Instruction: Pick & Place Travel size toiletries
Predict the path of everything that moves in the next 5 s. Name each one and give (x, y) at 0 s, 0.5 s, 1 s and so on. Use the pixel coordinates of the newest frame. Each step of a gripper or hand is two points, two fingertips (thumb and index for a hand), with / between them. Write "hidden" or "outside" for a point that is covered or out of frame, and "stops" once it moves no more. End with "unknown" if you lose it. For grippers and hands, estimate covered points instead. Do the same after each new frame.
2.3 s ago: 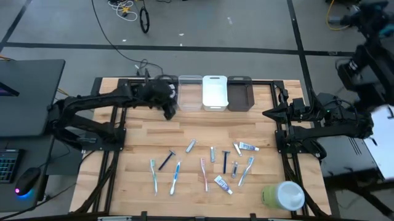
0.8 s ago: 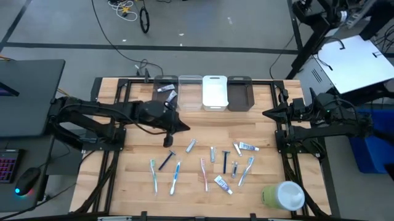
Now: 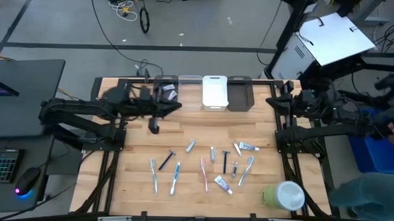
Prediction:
white and black wheeled robot cart: (321, 49) (305, 38) (289, 32) (278, 28) (274, 17) (271, 7) (264, 7) (257, 3) hidden hidden hidden
hand on the left: (392, 128)/(389, 124) (377, 98)/(364, 93) (353, 69)/(342, 64) (311, 45)/(298, 41) (266, 26)/(259, 20) outside outside outside outside outside outside
robot's left gripper: (181, 105)/(181, 106) (153, 95)/(153, 95) (155, 98)/(155, 98) (152, 96)/(152, 97) (152, 96)/(152, 97) (152, 96)/(152, 97) (152, 96)/(152, 97) (152, 95)/(152, 97) (156, 100)/(156, 101) (162, 101)/(162, 102) (164, 101)/(164, 102)
robot's right gripper: (266, 100)/(266, 99) (271, 94)/(271, 93) (255, 99)/(255, 99) (259, 102)/(259, 102) (261, 101)/(261, 101) (259, 103)/(259, 103) (259, 103)/(259, 103) (257, 104)/(257, 104) (257, 105)/(257, 105) (257, 105)/(257, 105) (259, 102)/(259, 101)

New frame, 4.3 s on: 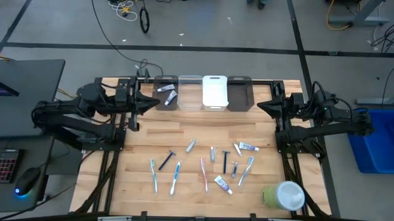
robot's left gripper: (161, 101)/(161, 102) (163, 101)/(163, 102) (164, 101)/(164, 102) (164, 101)/(164, 102) (164, 101)/(164, 102) (164, 101)/(164, 102) (164, 101)/(164, 102) (166, 101)/(166, 102) (169, 104)/(169, 104) (169, 100)/(169, 103) (168, 95)/(169, 100)
robot's right gripper: (257, 105)/(257, 105) (257, 104)/(257, 104) (261, 104)/(260, 96) (267, 98)/(267, 88) (263, 100)/(263, 99) (261, 102)/(261, 102) stops

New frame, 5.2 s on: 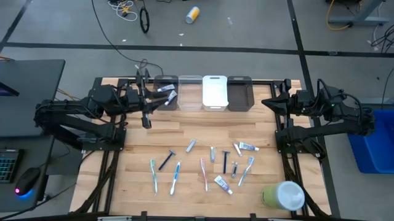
hand on the right: outside outside outside (306, 29)/(301, 27) (317, 52)/(312, 48) outside outside outside outside outside outside

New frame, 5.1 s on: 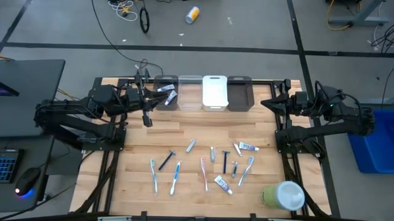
robot's left gripper: (168, 94)/(168, 96) (168, 94)/(168, 96) (167, 93)/(168, 95) (171, 118)/(171, 118) (170, 149)/(170, 149) (156, 159)/(156, 160) (159, 159)/(153, 166) (158, 161)/(148, 167) (156, 160)/(147, 165) (157, 161)/(148, 167) (156, 164)/(149, 168)
robot's right gripper: (260, 103)/(260, 102) (260, 103)/(260, 102) (260, 103)/(260, 102) (256, 101)/(256, 100) (251, 102)/(251, 101) stops

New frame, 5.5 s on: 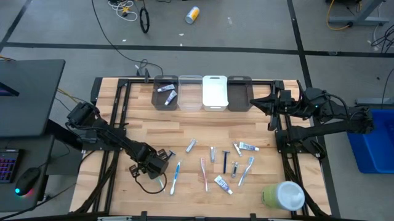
green and white toothbrush: (158, 176) (158, 176) (163, 179) (177, 170) (190, 161) (201, 126) (198, 89) (198, 75) (194, 71) (191, 74) (190, 76)
robot's left gripper: (155, 167)/(151, 169) (154, 167)/(151, 169) (157, 168)/(154, 170) (160, 167)/(156, 169) (177, 152)/(174, 154) (189, 117)/(188, 121) (190, 87)/(190, 91) (187, 79)/(188, 82) (187, 79)/(189, 81) (185, 86)/(188, 88) (185, 86)/(187, 87)

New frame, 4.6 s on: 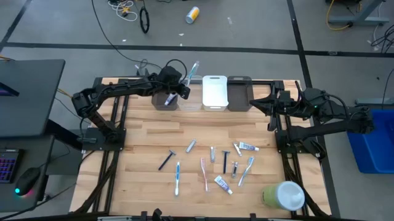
green and white toothbrush: (190, 76) (189, 76) (189, 80) (190, 91) (191, 96) stops
robot's left gripper: (185, 87)/(188, 88) (185, 87)/(188, 88) (183, 88)/(188, 90) (184, 89)/(190, 90) (185, 83)/(187, 85) (189, 99)/(189, 100) (188, 128)/(188, 128) (174, 144)/(174, 145) (167, 156)/(167, 158) (164, 153)/(167, 160) (163, 154)/(169, 160)

